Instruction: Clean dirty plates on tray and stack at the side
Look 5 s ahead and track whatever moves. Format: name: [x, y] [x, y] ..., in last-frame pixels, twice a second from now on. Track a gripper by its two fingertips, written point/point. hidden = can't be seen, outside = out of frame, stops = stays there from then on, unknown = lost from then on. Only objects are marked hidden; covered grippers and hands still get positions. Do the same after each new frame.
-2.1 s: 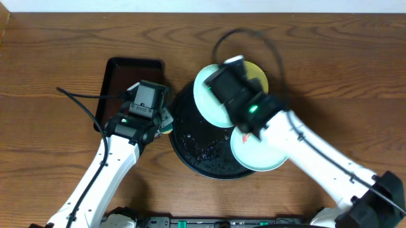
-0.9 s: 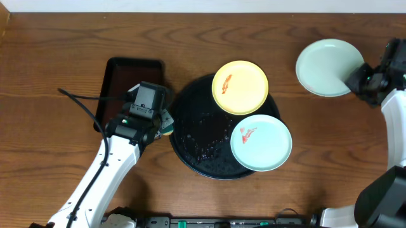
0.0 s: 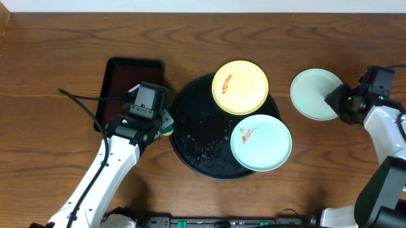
green and yellow sponge: [164, 127] [174, 123] [178, 125] [183, 126] stops
left gripper: [159, 132]/[169, 122] [169, 128]/[178, 118] [173, 129]/[183, 120] [178, 131]/[187, 121] stops
right gripper: [325, 99]/[329, 103] [281, 92]/[285, 98] [269, 96]/[276, 102] [257, 101]/[267, 106] [247, 97]/[259, 103] [240, 81]/[253, 86] [240, 78]/[252, 84] [243, 86]/[254, 91] [249, 92]/[259, 98] [249, 97]/[257, 101] [249, 101]/[254, 104]

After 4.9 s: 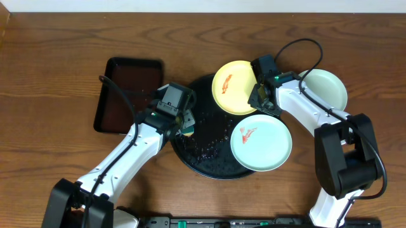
yellow plate: [240, 87] [234, 94] [217, 107] [200, 121] [199, 122] [199, 122] stops
green and yellow sponge: [185, 127] [185, 127] [186, 127] [187, 127] [194, 126] [198, 126] [199, 127] [201, 131] [200, 130] [199, 127] [198, 124]
left gripper: [180, 132]/[190, 122] [180, 132]/[190, 122] [181, 131]/[191, 122] [182, 131]/[192, 122] [188, 131]/[199, 121] [192, 130]/[202, 121] [194, 132]/[204, 122] [195, 134]/[206, 125] [195, 134]/[205, 125] [193, 131]/[204, 122] [192, 128]/[202, 119]
right gripper: [249, 101]/[255, 104] [247, 101]/[251, 104] [233, 110]/[237, 112] [218, 118]/[222, 120] stops

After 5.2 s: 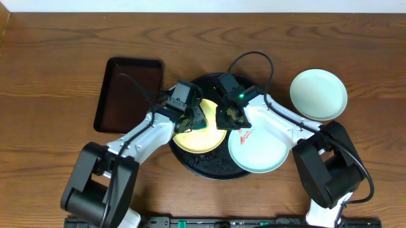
yellow plate: [199, 125] [199, 127] [199, 126] [199, 126] [199, 127] [199, 127] [199, 127] [199, 127] [199, 127] [199, 127] [211, 109]
green and yellow sponge: [197, 123] [190, 127] [186, 128] [190, 131] [191, 136] [175, 135] [159, 130] [147, 133] stops
left gripper: [192, 127]/[202, 118] [185, 131]/[195, 122] [181, 132]/[192, 123] [185, 134]/[196, 125] [186, 139]/[197, 130] [171, 138]/[182, 129] [155, 134]/[166, 125] [143, 136]/[154, 127] stops
right gripper: [217, 121]/[221, 123] [217, 121]/[221, 123] [217, 121]/[221, 123] [217, 121]/[221, 123] [217, 121]/[221, 123] [217, 121]/[221, 123] [218, 118]/[223, 121] [221, 112]/[228, 116] [217, 112]/[224, 116] [215, 117]/[220, 119] [223, 108]/[228, 111]

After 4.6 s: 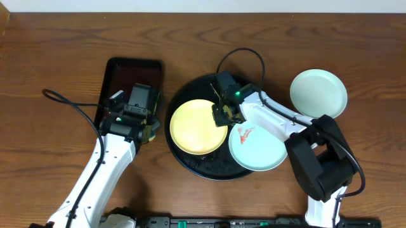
yellow plate: [199, 127] [214, 104] [222, 93] [227, 90] [232, 87] [281, 83] [313, 89] [317, 94] stops
green and yellow sponge: [147, 133] [148, 132] [149, 132] [149, 132] [149, 132] [149, 132] [149, 132] [152, 130] [156, 128] [176, 126] [183, 127]
left gripper: [143, 136]/[154, 127] [144, 135]/[155, 126] [144, 135]/[156, 126] [144, 135]/[156, 126] [145, 135]/[156, 126] [145, 135]/[156, 126] [145, 135]/[156, 126] [147, 134]/[158, 125] [151, 132]/[161, 122] [171, 131]/[182, 121] [178, 131]/[189, 122]
right gripper: [214, 118]/[219, 120] [225, 106]/[230, 108] [232, 100]/[236, 103] [235, 99]/[239, 101] [238, 97]/[242, 100] [295, 91]/[299, 94] [327, 94]/[331, 98] [313, 106]/[319, 111] [288, 118]/[299, 124] [272, 127]/[284, 133] [269, 129]/[281, 134]

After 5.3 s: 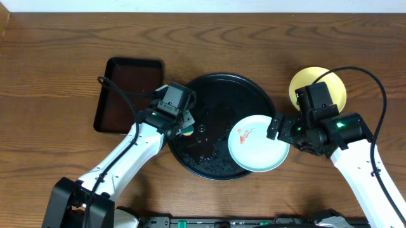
light blue plate with red smear: [259, 143] [259, 143] [259, 143] [259, 143] [259, 143] [259, 143] [259, 143] [259, 143] [250, 147] [240, 134] [225, 134]
right gripper: [268, 129]/[280, 134] [269, 131]/[281, 135] [268, 132]/[280, 137] [267, 133]/[279, 138] [262, 138]/[274, 143] [264, 146]/[275, 151] [268, 154]/[274, 157] [269, 157]/[273, 159] [266, 153]/[270, 155] [260, 142]/[263, 144] [246, 140]/[250, 142]

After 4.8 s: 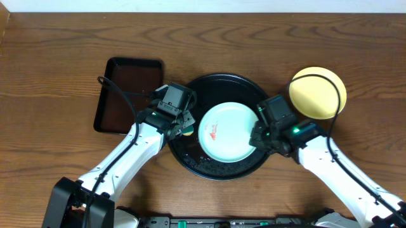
light blue plate with red smear: [228, 132] [221, 138] [216, 141] [213, 143] [209, 145] [209, 146] [210, 146] [210, 146] [211, 147] [213, 143] [218, 137]
right gripper: [251, 139]/[254, 141] [240, 142]/[244, 144] [234, 144]/[238, 146] [231, 145]/[234, 147] [227, 147]/[231, 149] [226, 147]/[230, 149] [227, 147]/[231, 149] [227, 146]/[230, 148] [226, 145]/[230, 147] [228, 141]/[232, 143] [232, 135]/[236, 137]

